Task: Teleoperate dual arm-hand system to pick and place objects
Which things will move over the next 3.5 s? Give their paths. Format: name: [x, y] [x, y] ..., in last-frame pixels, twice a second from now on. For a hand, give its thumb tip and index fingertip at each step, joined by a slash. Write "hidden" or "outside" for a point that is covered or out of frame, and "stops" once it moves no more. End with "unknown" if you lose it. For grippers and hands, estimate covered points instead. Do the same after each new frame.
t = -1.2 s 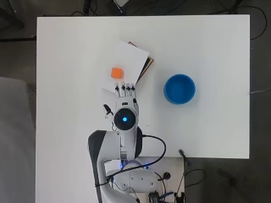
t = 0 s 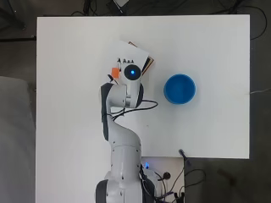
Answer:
orange cube: [117, 73] [129, 72] [141, 72] [153, 71] [173, 78] [175, 85] [173, 88] [184, 93]
five-fingered robot hand: [108, 75]/[119, 60] [121, 74]/[131, 61] [134, 74]/[143, 61] [147, 74]/[155, 62] [169, 79]/[176, 71] [169, 84]/[180, 77] [164, 79]/[181, 69] [140, 74]/[159, 59]

